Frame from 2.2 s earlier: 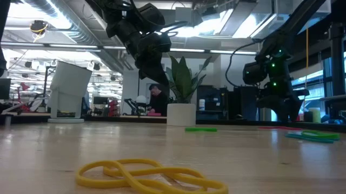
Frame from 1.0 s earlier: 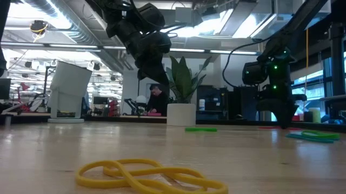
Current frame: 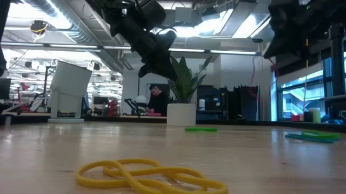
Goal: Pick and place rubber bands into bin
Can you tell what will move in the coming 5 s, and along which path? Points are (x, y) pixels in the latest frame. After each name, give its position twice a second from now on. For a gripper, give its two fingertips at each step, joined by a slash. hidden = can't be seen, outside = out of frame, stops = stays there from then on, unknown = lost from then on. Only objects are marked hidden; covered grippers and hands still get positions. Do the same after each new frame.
red rubber band: (263, 80) (251, 64) (240, 39) (208, 13) (205, 13) (202, 12) (202, 13) (199, 17) (138, 12) (78, 4) hidden
robot's left gripper: (176, 79)/(176, 79) (203, 44)/(203, 44) (213, 7)/outside outside outside (211, 3)/outside outside (212, 4)/(213, 4) outside outside outside
robot's right gripper: (264, 59)/(264, 59) (254, 38)/(254, 38) (234, 5)/(234, 5) outside outside outside outside outside (258, 25)/(257, 32) (288, 41)/(286, 56) outside/(252, 12)

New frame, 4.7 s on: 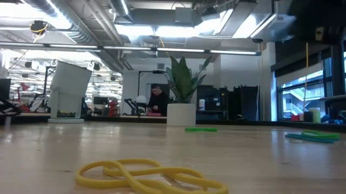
yellow rubber band: (151, 177) (151, 177) (151, 177) (151, 177) (151, 177) (151, 177) (151, 177) (153, 177) (145, 148) (143, 38) hidden
robot's left gripper: outside outside outside outside outside outside (188, 36)/(187, 21) (157, 161)/(141, 173) (111, 153)/(111, 153) outside outside
robot's right gripper: (288, 22)/(288, 40) outside/(244, 9) (237, 13)/(239, 21) (239, 18)/(241, 26) (253, 44)/(254, 45) (334, 18)/(334, 18) outside outside outside outside outside

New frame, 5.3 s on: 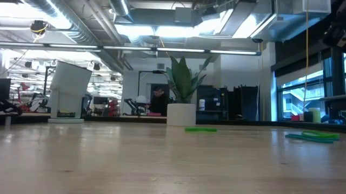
robot's left gripper: outside outside outside outside outside outside outside outside (130, 8)/(130, 8) (138, 23)/(138, 23) (142, 35)/(142, 35)
robot's right gripper: outside/(345, 19) (306, 13)/(306, 14) (269, 17)/(269, 18) (243, 12)/(243, 13) (242, 20)/(242, 21) (243, 21)/(243, 22) (243, 21)/(243, 22) (260, 86)/(260, 86) (319, 107)/(318, 108) (316, 129)/(309, 128) (321, 141)/(318, 140)

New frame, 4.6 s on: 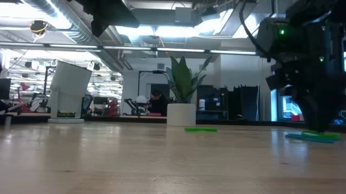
green rubber band: (320, 135) (320, 135) (304, 101) (268, 41) (226, 14) (220, 15) (214, 15) (212, 15) (211, 14) (199, 11) (183, 9)
robot's left gripper: (139, 26)/(139, 26) (143, 36)/(143, 36) (152, 34)/(152, 34) (160, 20)/(160, 20) outside outside outside (209, 18)/(217, 10) (206, 27)/(213, 22) (207, 17)/(207, 17) (175, 2)/(175, 2)
robot's right gripper: (319, 134)/(312, 133) (318, 138)/(317, 138) (301, 98)/(300, 98) (270, 41)/(270, 42) (234, 12)/(233, 12) (222, 15)/(222, 15) (217, 14)/(217, 15) (216, 18)/(216, 18) (215, 16)/(215, 17) (216, 18)/(216, 19) (224, 29)/(224, 36)

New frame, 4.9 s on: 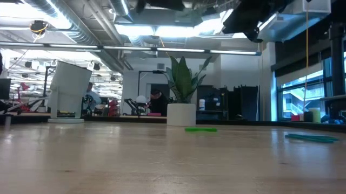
robot's left gripper: (184, 8)/(184, 8) outside outside outside outside (36, 25)/(30, 17) (62, 25)/(58, 18) (63, 25)/(59, 18) (73, 25)/(71, 19) (99, 24)/(99, 18) (161, 3)/outside
robot's right gripper: (223, 27)/(223, 33) (232, 34)/(232, 41) (283, 62)/(283, 62) outside outside outside outside outside outside outside (278, 36)/(278, 36)

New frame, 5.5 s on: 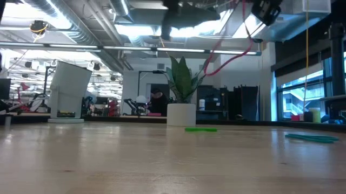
red rubber band: (229, 37) (220, 35) (214, 35) (208, 37) (119, 21) hidden hidden hidden hidden hidden hidden
robot's left gripper: (221, 15)/outside (230, 12)/outside (230, 11)/(234, 7) (232, 10)/(232, 10) outside outside outside outside outside (93, 70)/(95, 69) (194, 67)/(196, 64)
robot's right gripper: outside outside outside (226, 13)/(226, 19) (239, 32)/(239, 41) (211, 35)/(215, 46) (164, 30)/(170, 45) (176, 25)/(185, 38) (288, 90)/(292, 90) (326, 101)/(326, 101) (334, 111)/(334, 112)

